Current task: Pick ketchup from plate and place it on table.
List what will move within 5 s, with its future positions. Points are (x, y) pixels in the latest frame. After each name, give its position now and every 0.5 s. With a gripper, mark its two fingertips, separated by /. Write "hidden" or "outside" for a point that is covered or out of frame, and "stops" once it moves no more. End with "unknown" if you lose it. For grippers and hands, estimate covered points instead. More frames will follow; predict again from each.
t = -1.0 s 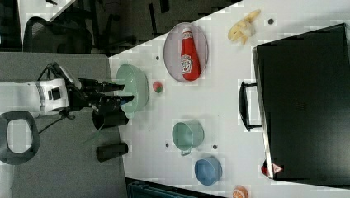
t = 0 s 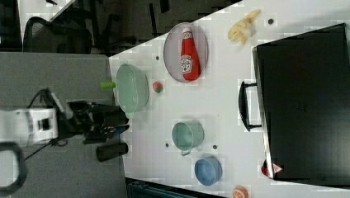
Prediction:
red ketchup bottle: (190, 56) (190, 56) (190, 56) (190, 56) (190, 56) (190, 56) (190, 55) (184, 55) (164, 60) (162, 73) (177, 94)
black two-finger gripper: (120, 111)/(129, 127) (142, 96)/(153, 108) (160, 84)/(172, 92) (173, 74)/(182, 80) (184, 65)/(192, 68) (193, 60)/(199, 62) (194, 57)/(200, 59) (188, 57)/(195, 59) (168, 63)/(175, 65) (166, 77)/(173, 80) (181, 98)/(188, 101)

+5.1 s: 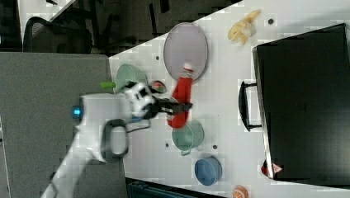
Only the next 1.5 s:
red ketchup bottle: (181, 100) (194, 104) (208, 108) (209, 109)
black two-finger gripper: (185, 103)/(192, 106) (194, 106)/(201, 110) (202, 110)/(210, 113) (167, 89)/(182, 94)

